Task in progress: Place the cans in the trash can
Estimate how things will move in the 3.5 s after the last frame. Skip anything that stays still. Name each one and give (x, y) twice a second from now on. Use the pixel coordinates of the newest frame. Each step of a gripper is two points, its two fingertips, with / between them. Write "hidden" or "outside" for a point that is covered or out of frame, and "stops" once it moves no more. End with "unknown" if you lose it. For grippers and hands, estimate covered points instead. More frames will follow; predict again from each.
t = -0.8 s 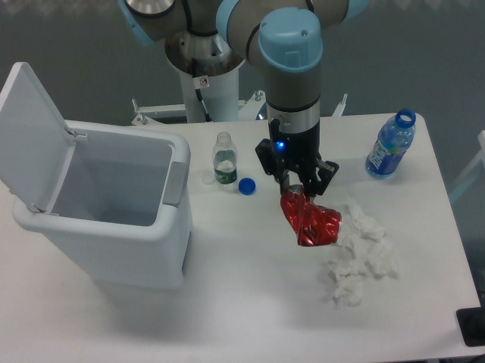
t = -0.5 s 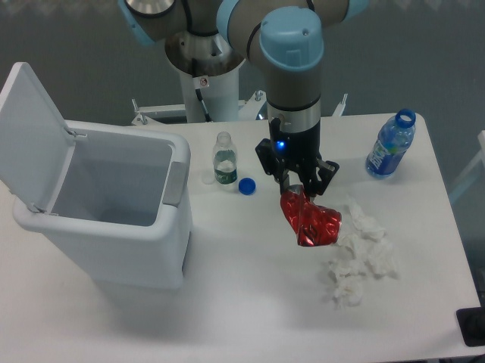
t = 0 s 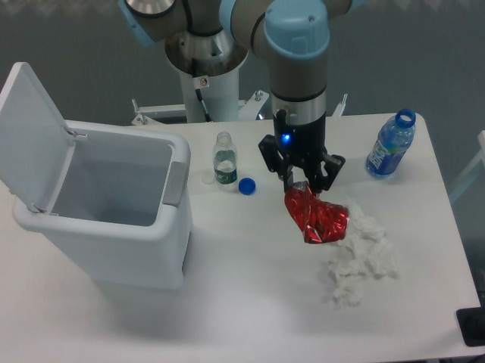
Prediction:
crushed red can: (315, 216) (295, 188) (275, 161) (225, 164) (174, 166) (124, 169) (121, 227) hidden
gripper: (312, 198)/(287, 189) (305, 184)/(276, 180) (267, 150)/(236, 148) (180, 152)/(150, 144) (145, 152)/(117, 141) (126, 155)/(100, 144) (121, 162)/(94, 149) (122, 161)/(91, 147)

